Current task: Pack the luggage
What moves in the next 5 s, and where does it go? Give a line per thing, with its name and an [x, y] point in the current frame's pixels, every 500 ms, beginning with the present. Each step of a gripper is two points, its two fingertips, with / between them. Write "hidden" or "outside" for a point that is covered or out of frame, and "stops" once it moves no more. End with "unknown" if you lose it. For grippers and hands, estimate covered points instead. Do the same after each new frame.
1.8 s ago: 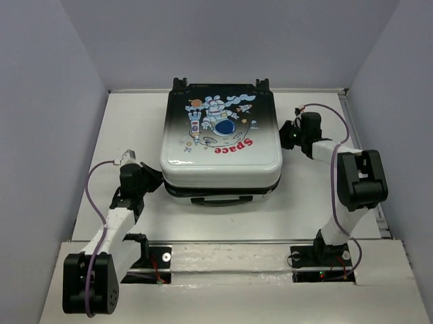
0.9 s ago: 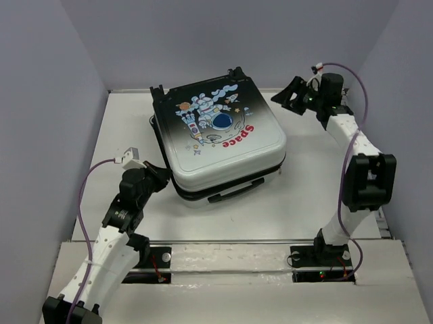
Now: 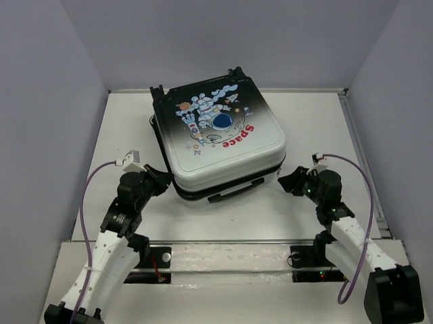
black and white space-print suitcase: [219, 137] [219, 137] [218, 136] [217, 135] [219, 136] [222, 135] [232, 131] stops
robot's left gripper: [171, 174]/[171, 174] [170, 179]/[173, 177] [161, 178]/[164, 175] [174, 185]/[174, 185] [179, 190]/[179, 190] [172, 190]/[172, 190] [185, 178]/[185, 178] [165, 140]/[176, 134] [161, 106]/[174, 93] [171, 85]/[183, 74] [176, 90]/[186, 78]
robot's right gripper: [277, 178]/[283, 179] [273, 172]/[279, 171] [273, 170]/[274, 169] [259, 175]/[259, 175] [211, 197]/[211, 197] [199, 197]/[199, 197] [191, 209]/[191, 209] [224, 175]/[224, 174] [297, 108]/[319, 115] [267, 100]/[282, 103] [267, 100]/[281, 102]

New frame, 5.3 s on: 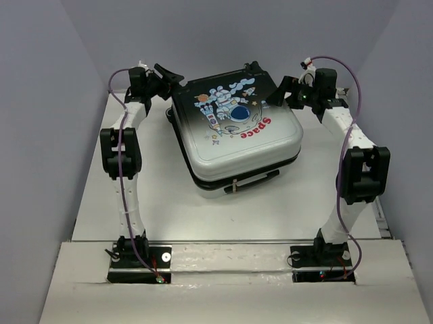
black and white space-print suitcase: [234, 131] [219, 132] [220, 135] [222, 137] [223, 138] [223, 138] [223, 138] [223, 138] [235, 142] [259, 149] [276, 146]
robot's left gripper: [178, 88]/[183, 78] [146, 96]/[151, 84] [145, 123]/[151, 110] [149, 123]/[155, 111] [128, 118]/[140, 101] [155, 172]/[159, 168] [196, 198]/[200, 197] [206, 203]/[209, 202] [211, 202]/[214, 201] [205, 201]/[208, 200] [209, 172]/[216, 170]
robot's right gripper: [266, 100]/[280, 102] [245, 93]/[255, 93] [239, 88]/[251, 90] [265, 91]/[270, 89] [259, 186]/[265, 183] [251, 194]/[256, 191] [247, 197]/[253, 194] [248, 191]/[255, 188] [250, 191]/[250, 191] [239, 214]/[239, 214] [257, 206]/[257, 206]

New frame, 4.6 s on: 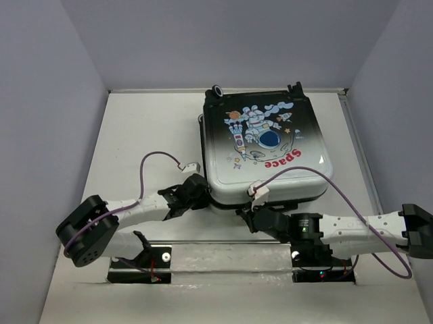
black and white space-print suitcase: [264, 150] [275, 145] [274, 142] [274, 142] [274, 141] [272, 135] [273, 128] [277, 129] [278, 130] [284, 147] [283, 147]
robot's left gripper: [206, 199]/[210, 199] [202, 156]/[214, 152] [209, 105]/[226, 97] [221, 86]/[236, 78] [221, 78]/[221, 78] [157, 88]/[157, 88] [200, 143]/[201, 142] [214, 172]/[223, 171] [212, 158]/[218, 156] [203, 155]/[213, 152] [200, 144]/[212, 140]
robot's right gripper: [239, 216]/[239, 216] [258, 204]/[258, 204] [249, 202]/[249, 202] [247, 202]/[247, 202] [248, 203]/[248, 203] [244, 187]/[244, 187] [271, 187]/[271, 187] [269, 185]/[269, 185] [225, 183]/[225, 183] [215, 213]/[234, 201] [297, 101]/[320, 110]

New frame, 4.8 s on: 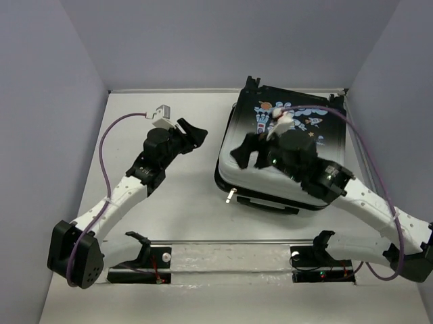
black and white space-print suitcase: [284, 147] [281, 146] [271, 142] [246, 148] stops
robot's left gripper: [195, 135]/[206, 131] [207, 152]/[220, 148] [205, 171]/[217, 167] [200, 165]/[215, 163] [160, 102]/[178, 92] [169, 126]/[183, 114] [176, 120]/[185, 109] [177, 118]/[184, 107] [177, 113]/[185, 104] [174, 136]/[181, 128] [176, 133]/[183, 126]
robot's right gripper: [232, 150]/[254, 145] [345, 108]/[365, 124] [297, 95]/[313, 103] [253, 87]/[264, 91] [262, 73]/[271, 80] [269, 94]/[282, 91] [272, 137]/[285, 131] [281, 160]/[298, 160] [287, 158]/[305, 161] [292, 162]/[310, 164] [289, 185]/[289, 185]

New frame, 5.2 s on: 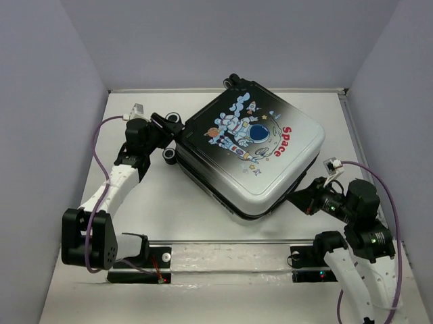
black and white space-print suitcase: [248, 149] [248, 149] [248, 149] [248, 149] [242, 144] [226, 132] [219, 127] stops
robot's left gripper: [176, 132]/[183, 125] [160, 135]/[174, 123] [164, 170]/[171, 165] [197, 198]/[202, 197] [201, 192]/[205, 191] [204, 193]/[207, 192] [207, 193]/[211, 192] [211, 190]/[216, 189] [213, 189]/[218, 187] [214, 187]/[219, 185] [216, 181]/[221, 180]
robot's right gripper: [284, 195]/[284, 195] [276, 215]/[280, 214] [274, 213]/[278, 213] [279, 203]/[283, 205] [278, 194]/[280, 196] [265, 169]/[267, 170] [262, 166]/[269, 166] [262, 180]/[267, 178] [253, 180]/[258, 175] [252, 177]/[253, 175] [244, 182]/[244, 182]

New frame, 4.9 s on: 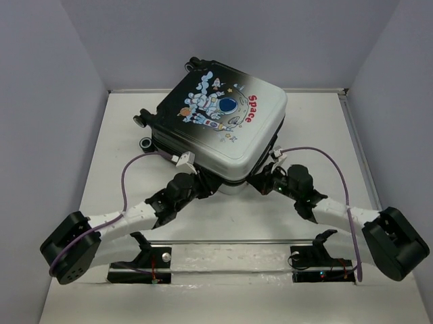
robot's left gripper: [216, 182]/[221, 180] [224, 179]/[229, 179] [199, 176]/[212, 173] [143, 136]/[158, 125] [136, 119]/[148, 105] [137, 118]/[148, 104] [140, 116]/[150, 101] [121, 119]/[132, 102] [133, 126]/[143, 110] [133, 123]/[143, 106] [134, 115]/[145, 99]
robot's right gripper: [245, 180]/[245, 180] [236, 193]/[236, 193] [216, 184]/[216, 184] [217, 187]/[217, 187] stops

